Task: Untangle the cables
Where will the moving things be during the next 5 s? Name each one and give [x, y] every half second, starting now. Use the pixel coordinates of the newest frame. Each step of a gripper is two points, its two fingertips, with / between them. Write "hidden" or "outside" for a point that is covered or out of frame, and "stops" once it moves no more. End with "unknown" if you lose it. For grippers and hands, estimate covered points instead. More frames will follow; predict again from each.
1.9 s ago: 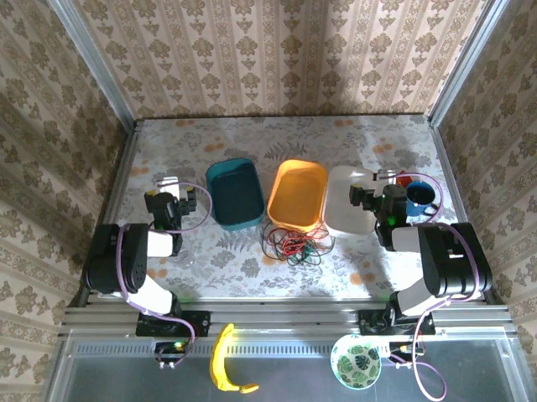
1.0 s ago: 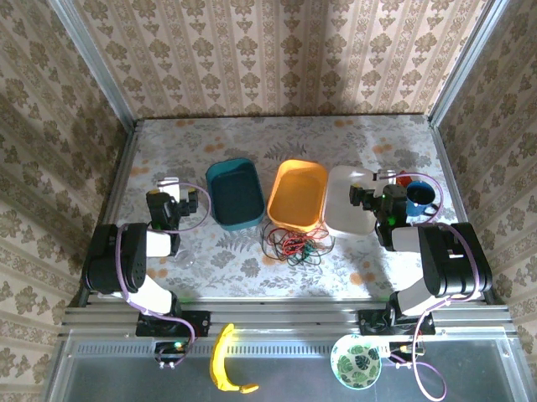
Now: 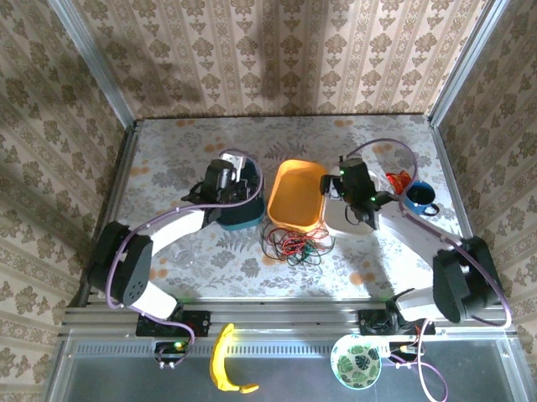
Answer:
teal plastic bin: [235, 193] [237, 193] [238, 188] [240, 178] [238, 176] stops
orange plastic bin: [297, 195] [298, 194] [296, 186] [292, 172] stops
white plastic bin: [350, 201] [350, 197] [348, 188] [344, 175] stops
red cable: [302, 237] [302, 237] [302, 237] [302, 237] [302, 237] [302, 237] [303, 236] [309, 229] [321, 220] [338, 211] [350, 202]
red cable: [298, 240] [298, 240] [298, 240] [298, 240] [298, 240] [298, 240] [298, 239] [301, 237] [304, 234] [306, 232] [307, 231]
robot's left gripper: [231, 175]/[258, 179] [245, 179]/[270, 182] [256, 170]/[269, 172] [255, 149]/[267, 150] [254, 136]/[281, 143] [285, 205]/[302, 223] [285, 216]/[302, 236] [290, 218]/[305, 237] [292, 217]/[308, 238] [289, 217]/[306, 238] [285, 217]/[302, 238]
robot's right gripper: [327, 180]/[347, 182] [321, 196]/[330, 197] [320, 187]/[324, 187] [314, 170]/[318, 170] [306, 169]/[322, 168] [318, 211]/[333, 210] [318, 223]/[318, 223] [333, 191]/[334, 191] [381, 171]/[382, 171] [435, 162]/[436, 162] [462, 146]/[463, 147]

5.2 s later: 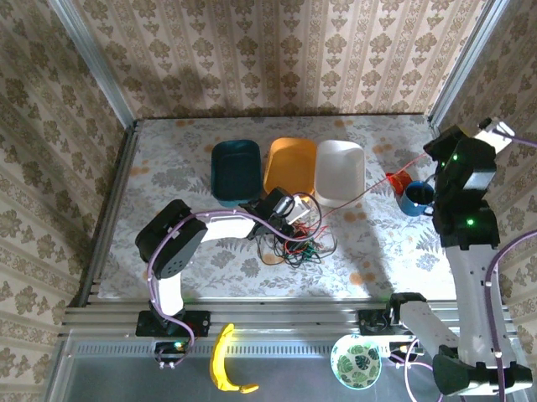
red cable: [354, 198] [352, 171] [353, 146] [356, 126] [394, 109] [448, 92] [406, 96] [363, 116] [350, 151] [338, 172] [338, 173]
black cable: [309, 250] [307, 250] [305, 250] [304, 250] [303, 249] [302, 249] [302, 249] [302, 249] [301, 249] [298, 250] [296, 250]
black cable: [280, 249] [279, 249] [278, 248] [276, 247] [275, 247] [275, 247] [275, 247] [275, 247] [274, 248] [271, 249] [269, 250]
green cable: [306, 251] [305, 251] [302, 250] [300, 249] [298, 248] [298, 248] [298, 248] [298, 248] [297, 248] [295, 249] [293, 250]
robot's left gripper: [284, 217]/[301, 238] [282, 217]/[300, 237] [280, 216]/[298, 236] [278, 215]/[297, 234] [276, 215]/[295, 234] [275, 216]/[295, 234] [275, 216]/[294, 234] [275, 216]/[294, 234] [275, 216]/[294, 234] [271, 217]/[291, 236] [268, 219]/[288, 237]
robot's right gripper: [458, 128]/[459, 129] [422, 75]/[423, 75] [409, 35]/[410, 35] outside outside outside outside outside [358, 75]/[359, 75] [352, 120]/[353, 120] [358, 137]/[359, 137]

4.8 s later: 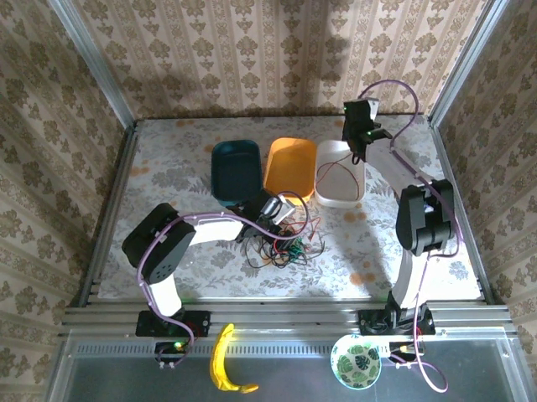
red cable: [303, 227] [303, 227] [302, 226] [302, 226] [302, 226] [309, 213] [327, 181] [345, 149] [353, 138] [349, 153] [346, 169]
robot's right gripper: [362, 128]/[363, 128] [349, 151]/[349, 151] [332, 156]/[354, 158] [327, 160]/[349, 160] [304, 211]/[323, 211] [306, 221]/[322, 221] [314, 220]/[315, 220] [350, 144]/[350, 145] [395, 77]/[396, 77] [378, 94]/[379, 94] [363, 134]/[364, 134]

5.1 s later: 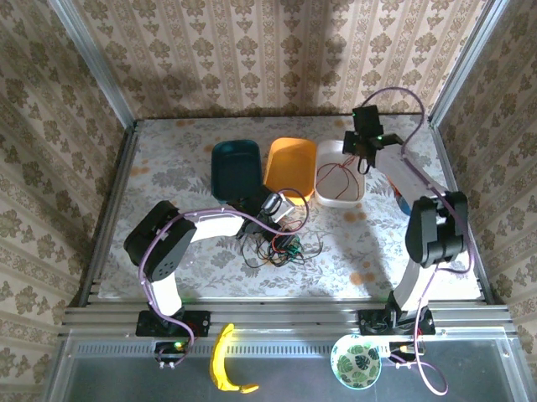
red cable: [284, 238] [284, 238] [283, 238] [283, 237] [282, 237] [282, 237] [288, 233] [312, 203] [332, 172] [346, 136] [352, 112]
black cable: [267, 250] [267, 250] [267, 250] [267, 250] [267, 250] [267, 250] [268, 250] [287, 256] [293, 256] stops
green cable: [290, 250] [290, 250] [290, 249] [290, 249] [290, 248] [290, 248] [292, 246] [300, 240] stops
robot's right gripper: [357, 142]/[357, 142] [336, 174]/[344, 175] [337, 156]/[356, 159] [305, 227]/[321, 222] [285, 236]/[298, 230] [284, 245]/[294, 239] [290, 236]/[290, 235] [343, 158]/[344, 158] [377, 111]/[378, 111] [400, 56]/[401, 56] [394, 33]/[395, 33]

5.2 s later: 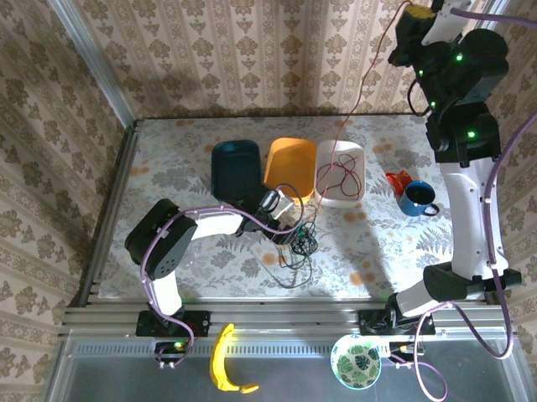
red cable: [354, 105] [388, 82] [369, 108] [343, 146] [337, 167] [337, 177] stops
black cable: [297, 251] [297, 251] [297, 251] [297, 251] [297, 251] [297, 251] [297, 251] [297, 251] [297, 251] [297, 251] [312, 236]
robot's right gripper: [410, 8]/[411, 8] [405, 20]/[406, 20] [397, 37]/[398, 37] [378, 86]/[379, 86] [380, 128]/[381, 128] [355, 160]/[355, 160] [336, 178]/[346, 180] [328, 180]/[344, 182] [303, 247]/[312, 244] [305, 256]/[313, 252] [324, 228]/[325, 228]

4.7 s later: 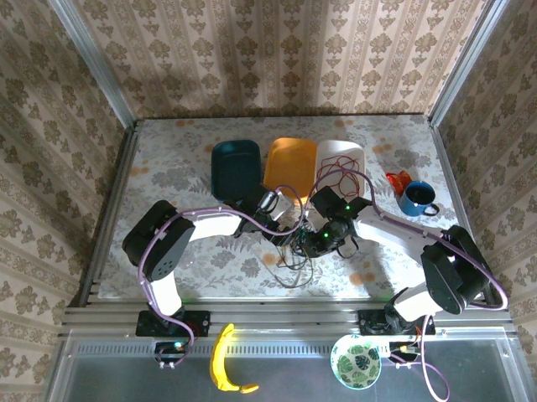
black cable: [297, 251] [321, 225] [343, 203] [363, 169] [379, 140] [339, 138] [288, 158] [289, 170] stops
black cable: [295, 254] [305, 240] [312, 236] stops
green cable: [304, 240] [310, 234] [317, 229] stops
robot's left gripper: [271, 217]/[290, 235] [271, 217]/[290, 235] [271, 217]/[290, 235] [271, 217]/[290, 235] [271, 217]/[290, 235] [271, 217]/[290, 235] [266, 218]/[286, 235] [264, 217]/[283, 234] [284, 205]/[300, 225] [301, 211]/[313, 233] [304, 218]/[314, 235]
robot's right gripper: [308, 254]/[311, 253] [337, 208]/[337, 208] [361, 183]/[362, 183] [367, 178]/[367, 178] [388, 148]/[389, 148] [348, 130]/[349, 130] [300, 153]/[301, 153] [300, 167]/[316, 165] [322, 217]/[337, 215] [327, 241]/[336, 241] [332, 239]/[333, 239]

